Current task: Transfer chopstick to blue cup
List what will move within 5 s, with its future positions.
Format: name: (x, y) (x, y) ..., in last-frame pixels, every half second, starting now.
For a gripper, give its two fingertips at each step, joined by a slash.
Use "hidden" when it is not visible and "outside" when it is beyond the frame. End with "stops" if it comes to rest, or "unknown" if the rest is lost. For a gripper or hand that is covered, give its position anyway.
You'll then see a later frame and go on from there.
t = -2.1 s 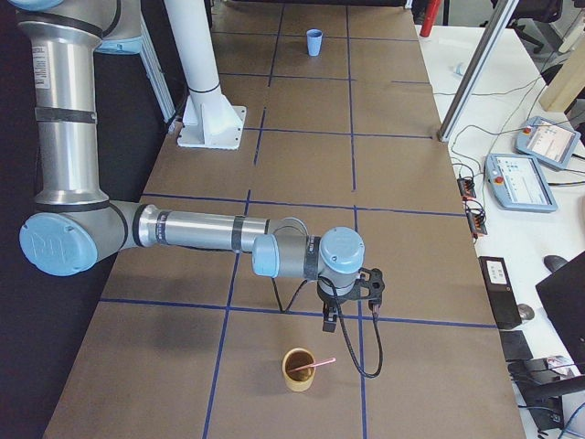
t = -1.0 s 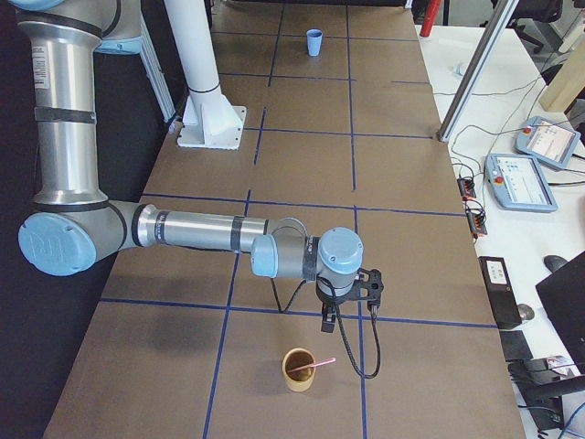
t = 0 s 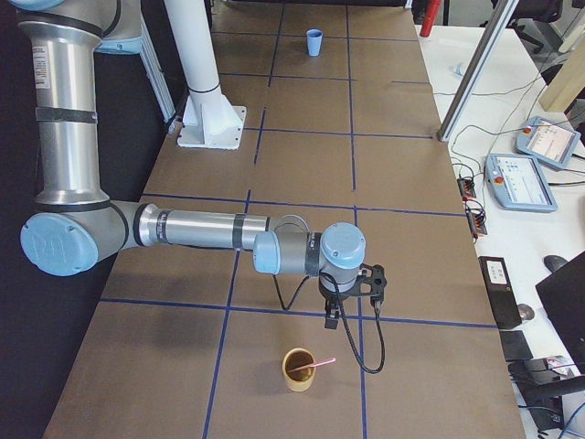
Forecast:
blue cup: (314, 42) (314, 42) (314, 42) (314, 42) (314, 42) (314, 42) (314, 42) (314, 42) (314, 38) (314, 35) (318, 55)
robot's left gripper: outside (324, 5)/(324, 12) (314, 19)/(315, 26) (311, 25)/(312, 32) (310, 29)/(310, 36) (310, 30)/(310, 38) (312, 32)/(312, 39) (312, 36)/(312, 40) (312, 36)/(312, 36) (313, 27)/(313, 27) (316, 56)/(316, 57)

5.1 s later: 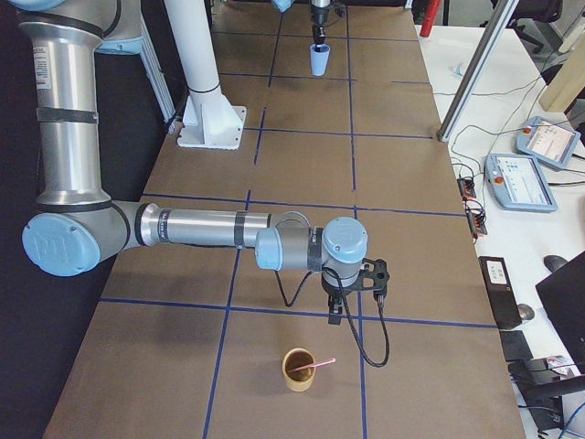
blue cup: (319, 59) (317, 99) (316, 115) (315, 119) stops
robot's left gripper: (315, 67)/(315, 67) (313, 100)/(313, 100) (313, 110)/(313, 111) (311, 113)/(312, 113) (310, 109)/(313, 116) (313, 88)/(319, 98) (310, 57)/(315, 65) (317, 42)/(322, 49) stops
robot's right gripper: (336, 283)/(334, 316) (335, 283)/(333, 316) (335, 283)/(333, 316) (335, 283)/(333, 316) (335, 283)/(333, 316) (342, 277)/(341, 310) (337, 283)/(335, 316) (312, 306)/(310, 341) (297, 332)/(296, 369) (313, 346)/(311, 385) (321, 354)/(318, 392)

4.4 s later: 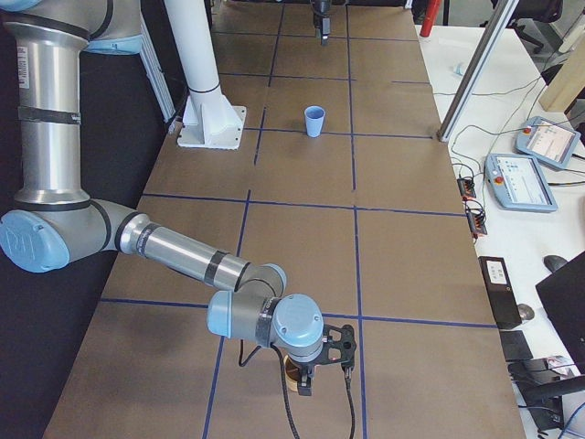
pink chopstick: hidden hidden hidden hidden hidden (329, 355) (338, 347) (349, 332) (370, 264) (391, 195) (382, 150)
robot's left gripper: (317, 41)/(323, 47) (317, 40)/(323, 47) (317, 40)/(323, 47) (317, 41)/(322, 47) (316, 41)/(322, 48) (316, 41)/(322, 48) (315, 42)/(321, 48) (315, 42)/(321, 49) (316, 41)/(322, 49) (321, 37)/(325, 45) (327, 24)/(328, 34)
robot's right gripper: (310, 344)/(308, 383) (321, 353)/(318, 392) (320, 358)/(317, 388) (320, 359)/(318, 378) (331, 362)/(331, 365) (342, 351)/(342, 355) (350, 342)/(350, 346) (362, 322)/(363, 325) (381, 252)/(381, 255) (408, 149)/(409, 152) (377, 90)/(378, 92)

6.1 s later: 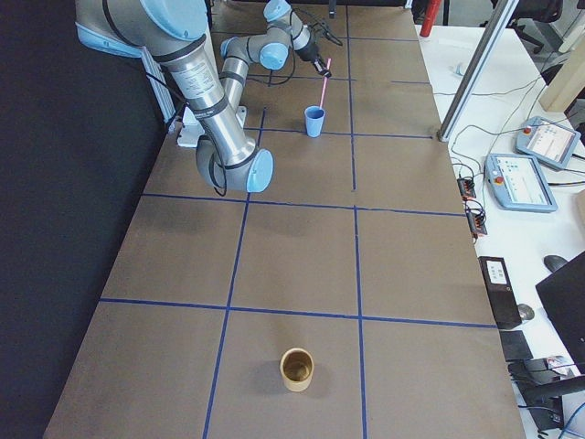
pink chopstick: (324, 85) (324, 95) (324, 105) (324, 112) stops
robot's left gripper: (331, 10)/(330, 20) (332, 9)/(331, 20) (332, 9)/(331, 20) (333, 6)/(332, 17) outside/(337, 7) outside outside outside/(325, 2) stops
robot's right gripper: (329, 77)/(329, 78) (321, 80)/(323, 84) (318, 71)/(324, 85) (333, 78)/(339, 94) (351, 110)/(362, 127) (353, 173)/(366, 196) (337, 235)/(347, 263) (327, 267)/(331, 299) (320, 286)/(322, 319) (320, 292)/(322, 326) (320, 292)/(322, 326)

